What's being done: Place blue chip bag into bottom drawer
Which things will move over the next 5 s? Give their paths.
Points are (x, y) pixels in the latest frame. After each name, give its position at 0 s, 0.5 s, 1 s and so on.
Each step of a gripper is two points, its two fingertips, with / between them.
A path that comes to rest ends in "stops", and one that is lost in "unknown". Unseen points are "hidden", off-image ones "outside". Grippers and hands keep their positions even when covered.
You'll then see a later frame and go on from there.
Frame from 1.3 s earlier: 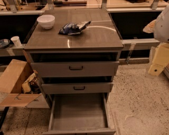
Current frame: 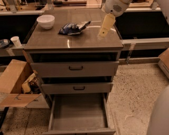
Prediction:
blue chip bag: (74, 28) (74, 28) (74, 28) (74, 28) (74, 28) (74, 28) (74, 27) (75, 26) (78, 22) (79, 26) (79, 29)
robot gripper: (100, 38)/(102, 9) (96, 38)/(99, 10) (91, 38)/(95, 13) (86, 37)/(90, 16) (81, 38)/(86, 18) (77, 38)/(81, 21) (77, 34)/(80, 22) (79, 28)/(81, 21) (84, 21)/(84, 17) (84, 25)/(85, 20) (85, 28)/(85, 23)

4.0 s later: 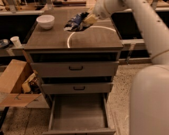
blue chip bag: (78, 22) (79, 26) (79, 29) (79, 38) (79, 57) (79, 63) (78, 74) (78, 87) (81, 100) (82, 106) (83, 109)
robot gripper: (84, 21)/(84, 17) (84, 25)/(85, 20) (85, 28)/(85, 23) (85, 37)/(86, 31) (86, 56)/(87, 51) (85, 62)/(86, 55) (84, 74)/(85, 67) (83, 88)/(85, 82) (85, 102)/(87, 96) (87, 108)/(88, 103) (88, 110)/(89, 106)

